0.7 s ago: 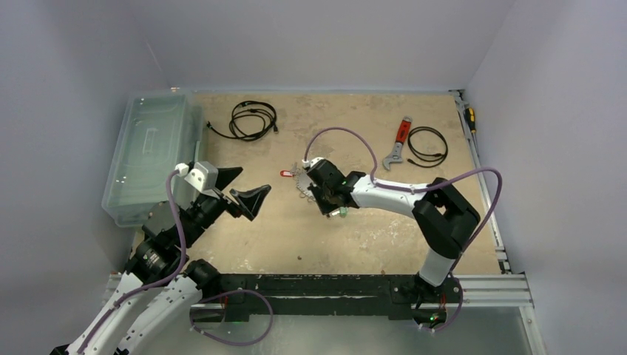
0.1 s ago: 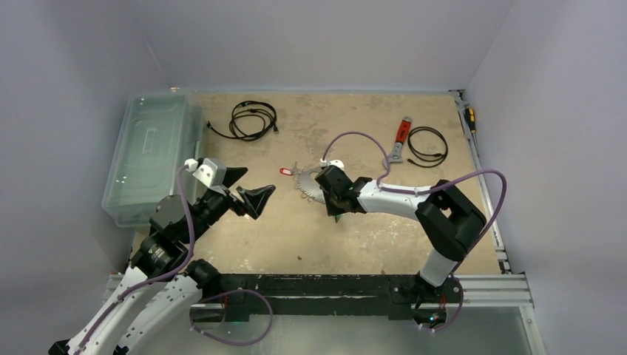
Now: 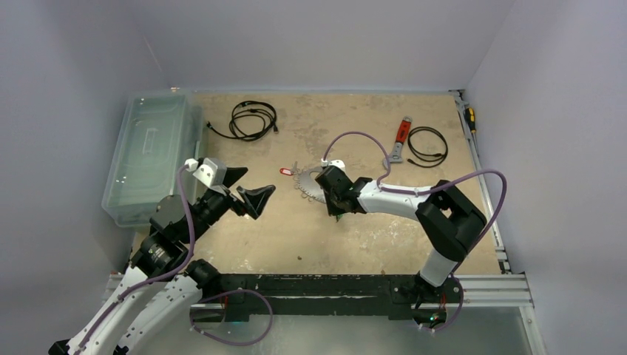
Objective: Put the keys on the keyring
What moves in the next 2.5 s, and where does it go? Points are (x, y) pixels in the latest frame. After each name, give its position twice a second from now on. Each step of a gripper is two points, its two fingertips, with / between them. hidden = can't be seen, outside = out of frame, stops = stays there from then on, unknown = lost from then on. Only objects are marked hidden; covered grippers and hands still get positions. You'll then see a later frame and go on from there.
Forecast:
robot's left gripper: (248, 168)/(274, 185) (247, 167)/(273, 183) (231, 164)/(263, 171) (225, 163)/(258, 168) (228, 164)/(261, 170) (234, 166)/(266, 172)
robot's right gripper: (335, 208)/(335, 208) (318, 216)/(330, 211) (301, 195)/(319, 185) (314, 193)/(340, 187) (322, 182)/(346, 179) (341, 189)/(362, 187)

